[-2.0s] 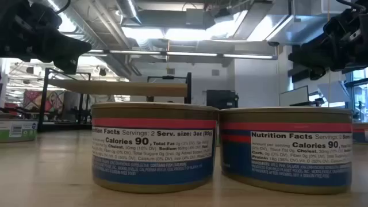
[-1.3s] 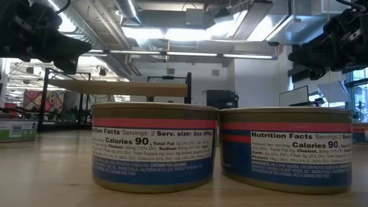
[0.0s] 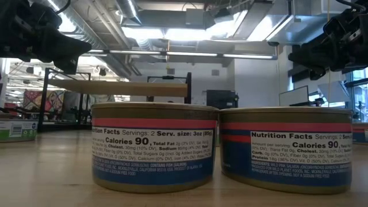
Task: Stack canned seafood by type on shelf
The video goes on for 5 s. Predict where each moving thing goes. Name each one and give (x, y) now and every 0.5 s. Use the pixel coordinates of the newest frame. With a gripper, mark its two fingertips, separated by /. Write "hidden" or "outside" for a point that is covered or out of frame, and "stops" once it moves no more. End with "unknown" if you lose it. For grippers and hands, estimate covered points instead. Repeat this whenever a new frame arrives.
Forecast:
robot's left gripper: (90, 46)/(90, 46) (90, 46)/(90, 46) (91, 39)/(91, 39) (96, 33)/(96, 33) (117, 37)/(117, 37) (165, 46)/(165, 46) (183, 86)/(183, 86) (167, 119)/(167, 119) (131, 117)/(131, 117) (160, 60)/(160, 60) (203, 79)/(203, 79)
robot's right gripper: (291, 49)/(291, 50) (291, 49)/(291, 50) (290, 47)/(290, 48) (288, 49)/(288, 50) (272, 47)/(272, 48) (252, 67)/(251, 68) (236, 78)/(236, 78) (235, 84)/(235, 84) (235, 84)/(235, 85) (234, 82)/(234, 82) (233, 80)/(233, 81)

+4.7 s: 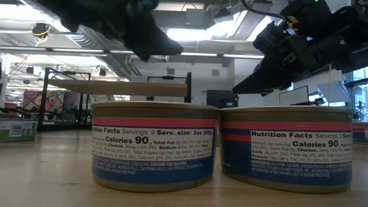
robot's left gripper: (183, 52)/(183, 52) (210, 93)/(210, 93) (208, 111)/(208, 111) (203, 122)/(203, 122) (199, 126)/(199, 126) (192, 130)/(192, 130) (192, 130)/(192, 130) (192, 131)/(192, 131) (194, 128)/(194, 128) stops
robot's right gripper: (233, 80)/(233, 81) (233, 80)/(233, 81) (233, 81)/(233, 81) (233, 80)/(232, 81) (235, 80)/(234, 80) (247, 76)/(235, 77) (245, 118)/(228, 99) (249, 125)/(230, 102) (240, 134)/(221, 109) (234, 133)/(217, 108) (227, 124)/(217, 111)

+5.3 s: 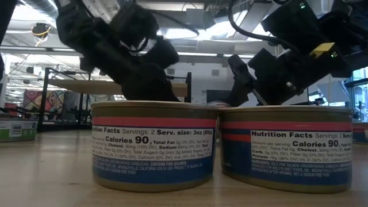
pink and blue salmon can: (216, 116) (196, 73) (181, 43) (178, 52) (175, 68) (173, 72) (172, 77) (172, 80) stops
robot's left gripper: (191, 115)/(191, 115) (170, 75)/(170, 75) (146, 61)/(146, 61) (147, 64)/(147, 64) (145, 69)/(145, 69) (143, 72)/(143, 72) stops
robot's right gripper: (223, 119)/(215, 107) (203, 69)/(201, 60) (184, 34)/(185, 28) (179, 48)/(182, 45) (173, 63)/(177, 59) (173, 71)/(176, 66) (171, 73)/(175, 68) (169, 73)/(175, 66) (168, 73)/(173, 66) (174, 75)/(180, 68) (173, 58)/(178, 53)

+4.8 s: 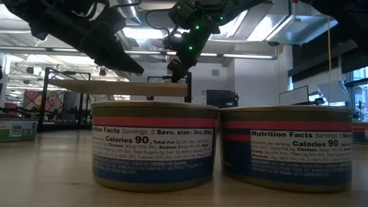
robot's left gripper: (143, 72)/(143, 71) (143, 70)/(143, 70) (143, 59)/(143, 59) (157, 74)/(157, 74) (162, 89)/(162, 89) (162, 89)/(162, 89) (162, 90)/(162, 90) (162, 90)/(162, 90) (162, 88)/(162, 88) (208, 88)/(208, 88) (236, 115)/(236, 115)
robot's right gripper: (173, 75)/(179, 68) (186, 25)/(188, 26) (221, 35)/(214, 38) (222, 78)/(227, 76) (208, 99)/(216, 97) (206, 110)/(215, 107) (208, 118)/(216, 114) (214, 120)/(219, 115) (218, 123)/(220, 118) (247, 84)/(240, 85) (275, 98)/(266, 103)

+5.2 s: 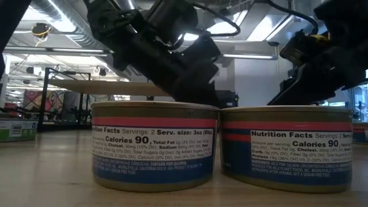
green tuna can: hidden hidden hidden hidden hidden hidden hidden (233, 122) (225, 98) (203, 51) (188, 51)
robot's left gripper: (232, 120)/(232, 120) (221, 127)/(221, 127) (215, 130)/(215, 130) (216, 129)/(216, 129) (215, 136)/(215, 136) (214, 139)/(214, 139) (209, 136)/(209, 136) (210, 132)/(210, 132) (183, 99)/(183, 99) (152, 72)/(152, 72) (140, 66)/(140, 66)
robot's right gripper: (273, 96)/(264, 101) (274, 93)/(263, 97) (273, 99)/(252, 91) (270, 122)/(247, 103) (271, 136)/(248, 115) (265, 135)/(244, 111) (251, 133)/(231, 107) (238, 127)/(229, 114) (231, 95)/(226, 85) (203, 39)/(203, 33) (187, 36)/(189, 31)

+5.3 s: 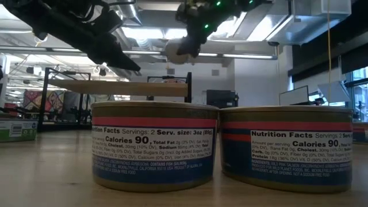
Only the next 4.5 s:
green tuna can: (178, 51) (177, 63) (176, 68) (175, 69) (174, 70) (174, 72) stops
robot's right gripper: (178, 47)/(180, 43) (177, 62)/(179, 57) (176, 63)/(178, 59) (175, 64)/(179, 58) (172, 64)/(177, 60) (172, 65)/(179, 60) (172, 66)/(179, 61) (171, 63)/(178, 58) (195, 30)/(194, 31) (222, 79)/(211, 74)

